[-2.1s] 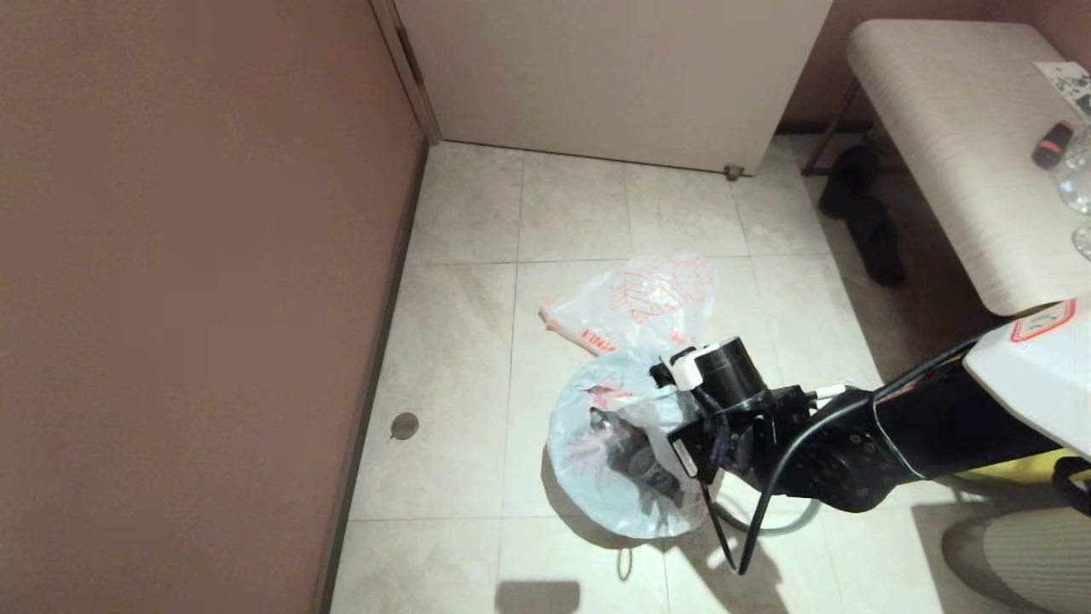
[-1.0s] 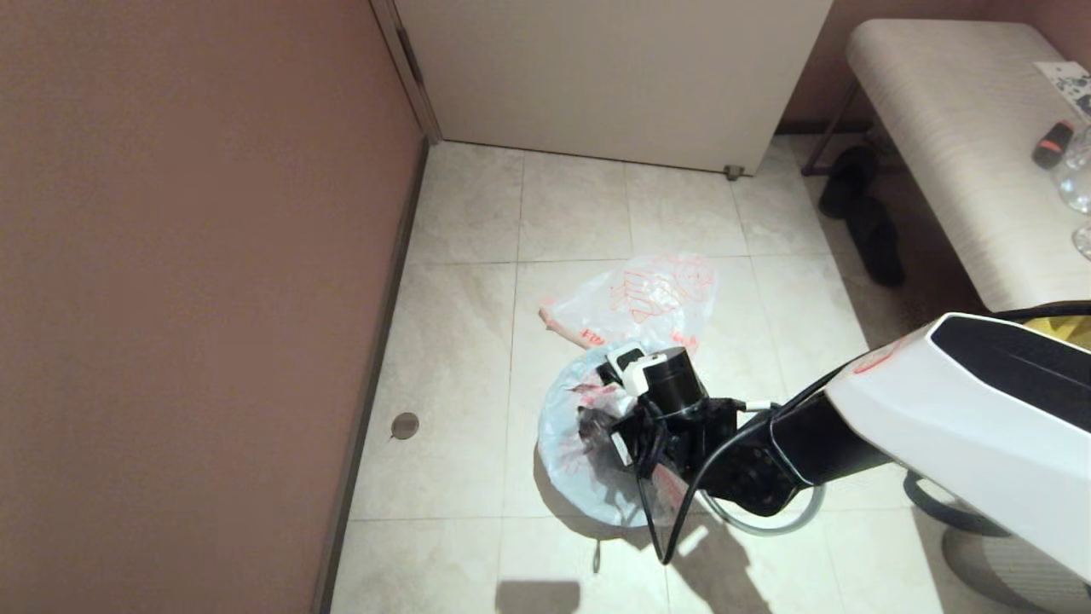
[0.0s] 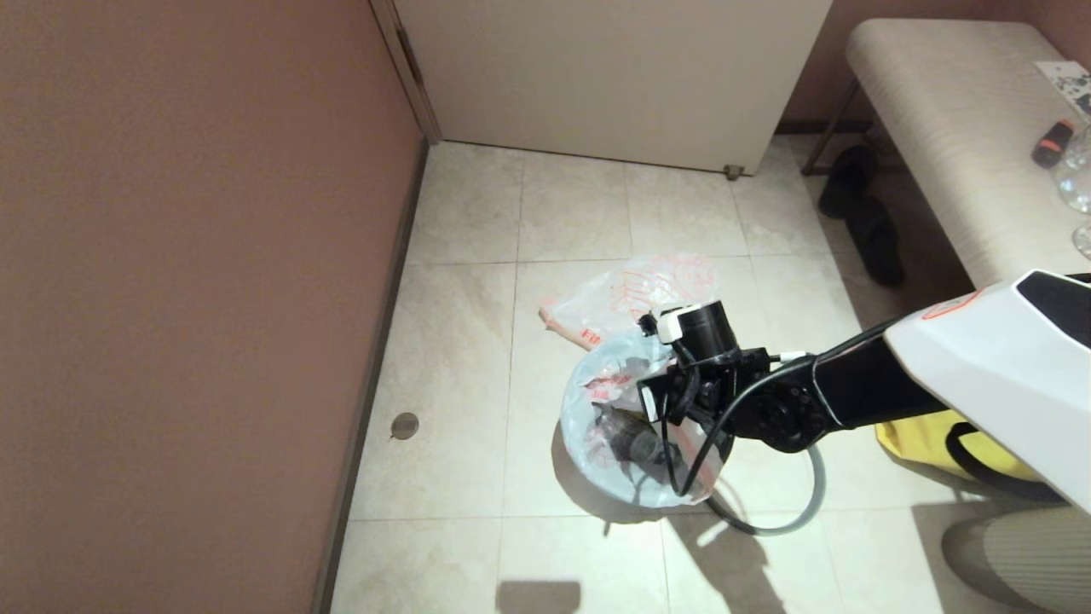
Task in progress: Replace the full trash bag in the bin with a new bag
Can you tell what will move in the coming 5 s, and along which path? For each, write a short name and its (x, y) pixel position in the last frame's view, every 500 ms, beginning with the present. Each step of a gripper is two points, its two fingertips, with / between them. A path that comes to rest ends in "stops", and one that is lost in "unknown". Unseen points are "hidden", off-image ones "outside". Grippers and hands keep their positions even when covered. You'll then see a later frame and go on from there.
full white drawstring trash bag: (641, 420) (607, 414) (599, 423) (606, 449) (591, 440) (604, 426) (616, 412) (641, 381) (772, 338) (841, 312) (837, 299)
black round trash bin: (639, 423) (614, 409) (601, 404) (603, 435) (585, 435) stops
robot's right gripper: (660, 382)/(661, 382) (610, 400)/(611, 400) (613, 419)/(614, 418) (617, 427)/(618, 427) (600, 402)/(601, 402) (601, 356)/(603, 355) (640, 293)/(642, 293) (709, 218)/(712, 219) (936, 31)/(938, 32) outside (990, 118)/(992, 119)

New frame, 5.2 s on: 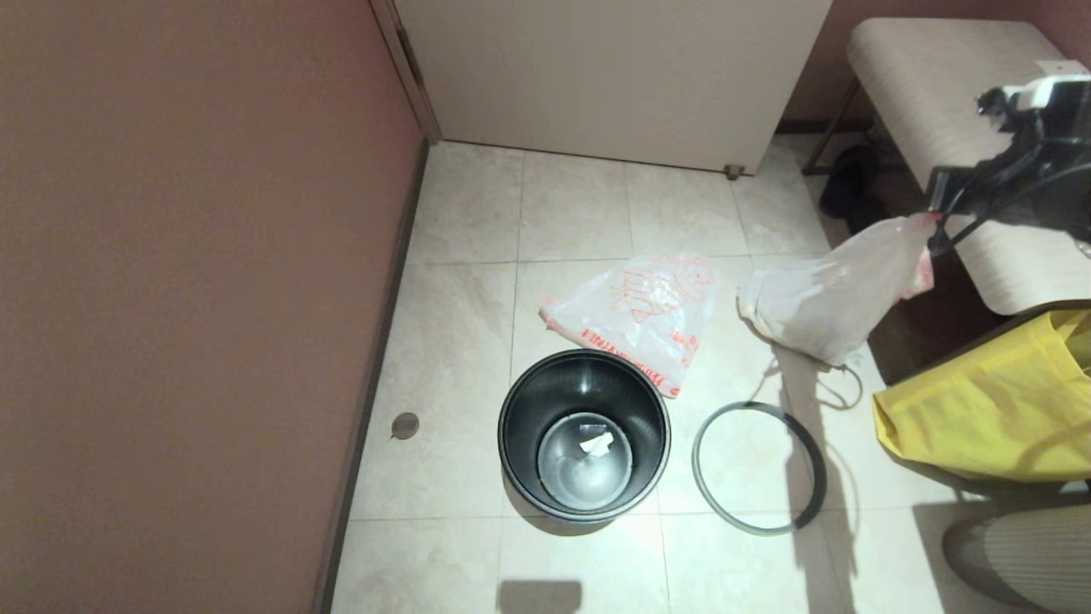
full white drawstring trash bag: (835, 293) (832, 324) (856, 322) stops
robot's right gripper: (943, 191)/(945, 191) (915, 285)/(953, 287) (990, 327)/(1078, 335) (1055, 418)/outside (992, 399)/(994, 400) (809, 349)/(811, 349) (681, 346)/(704, 339) (669, 388)/(698, 363) (654, 386)/(689, 356) (651, 358)/(692, 329) (680, 327)/(707, 322)

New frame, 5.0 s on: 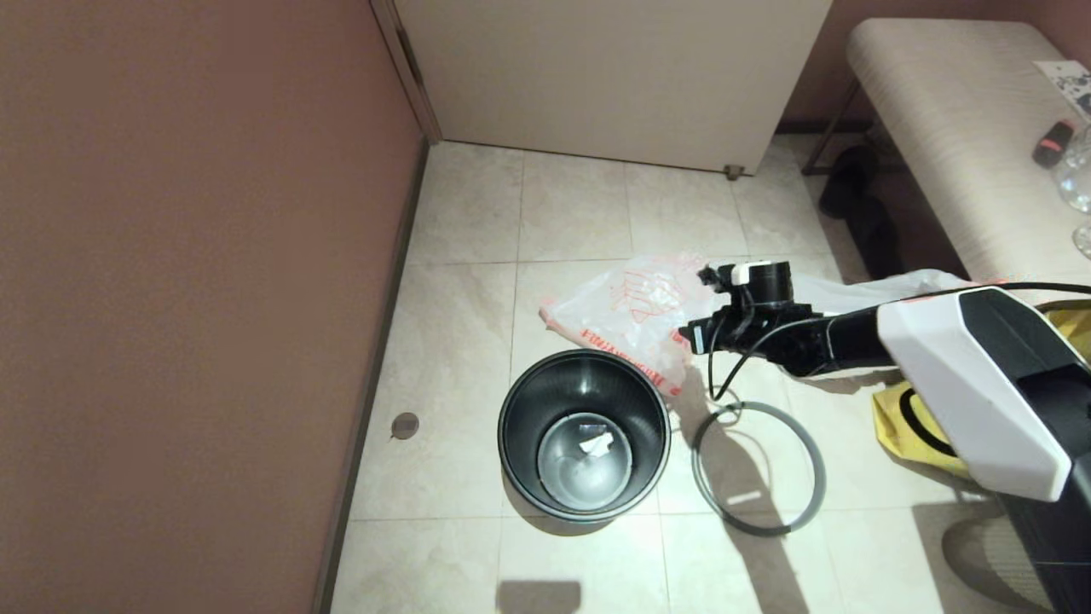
full white drawstring trash bag: (856, 322) (856, 322) (856, 322) (856, 322) (856, 322) (856, 322) (856, 322) (856, 322) (861, 337) (870, 361) (875, 368)
black round trash bin: (585, 435) (585, 435) (585, 435) (585, 435) (585, 435) (585, 435) (585, 435) (585, 435) (584, 459) (583, 498) (583, 510)
white plastic bag with red print: (638, 317) (638, 317) (638, 317) (638, 317) (638, 317) (638, 317) (638, 317) (638, 317) (638, 331) (638, 353) (638, 358)
robot's right gripper: (680, 327)/(707, 322) (730, 299)/(731, 299) (825, 266)/(827, 267) outside outside outside stops

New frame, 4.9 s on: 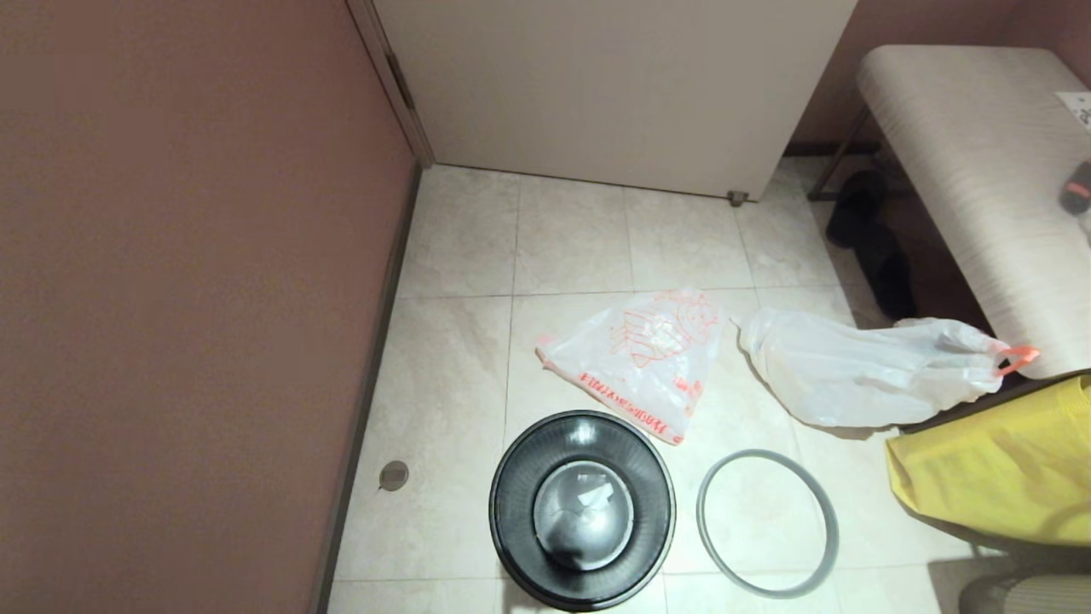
robot's right gripper: outside outside (830, 316)/(831, 316) (716, 361)/(717, 361) (663, 407)/(690, 397) (648, 429)/(682, 406) (658, 418)/(698, 401) (673, 407)/(717, 399) (685, 400)/(732, 398) (688, 399)/(731, 401) (696, 425)/(738, 420)

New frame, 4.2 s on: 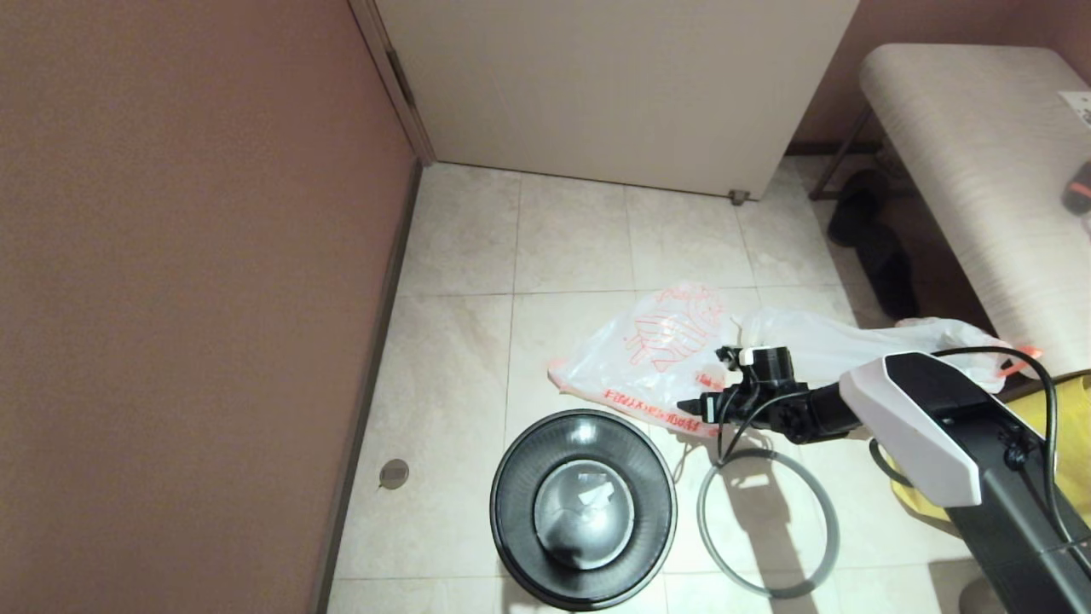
white plastic bag with red print: (651, 358) (650, 357) (649, 356) (646, 355) (639, 357) (633, 357) stops
robot's right gripper: (685, 401)/(730, 401) (692, 405)/(735, 405) (693, 432)/(733, 425) (681, 425)/(715, 410) (666, 442)/(687, 427) (668, 437)/(669, 436) (669, 424)/(669, 424) (675, 397)/(687, 393) (660, 395)/(689, 387) (645, 394)/(680, 381) (630, 425)/(667, 407)

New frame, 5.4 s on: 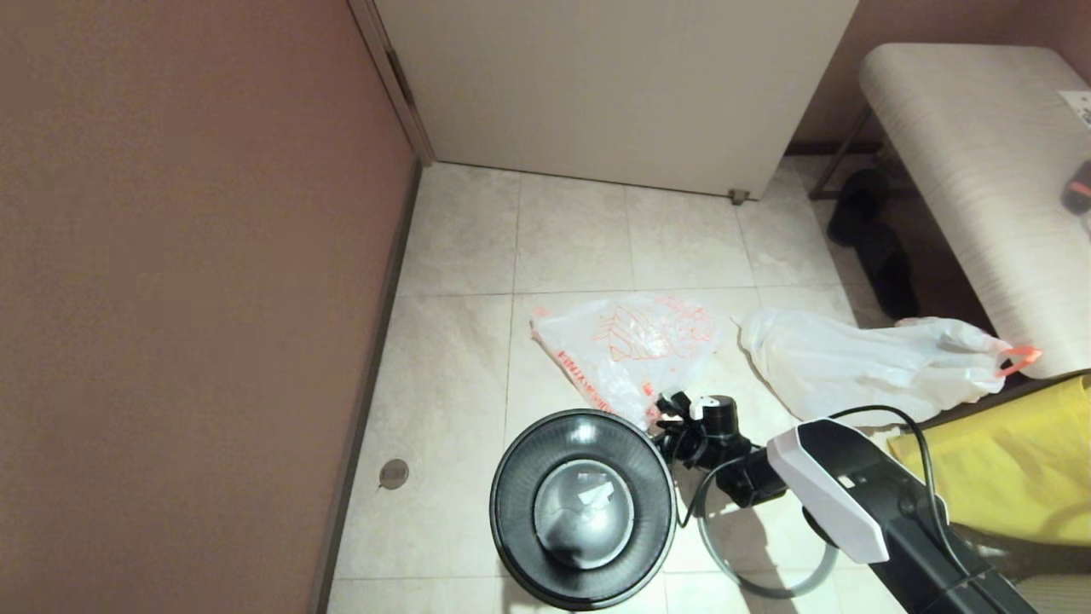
robot's right gripper: (626, 439)/(663, 420) (628, 436)/(646, 427) (640, 431)/(641, 430) (687, 423)/(687, 423) (790, 408)/(791, 408) (857, 343)/(858, 343) outside outside stops

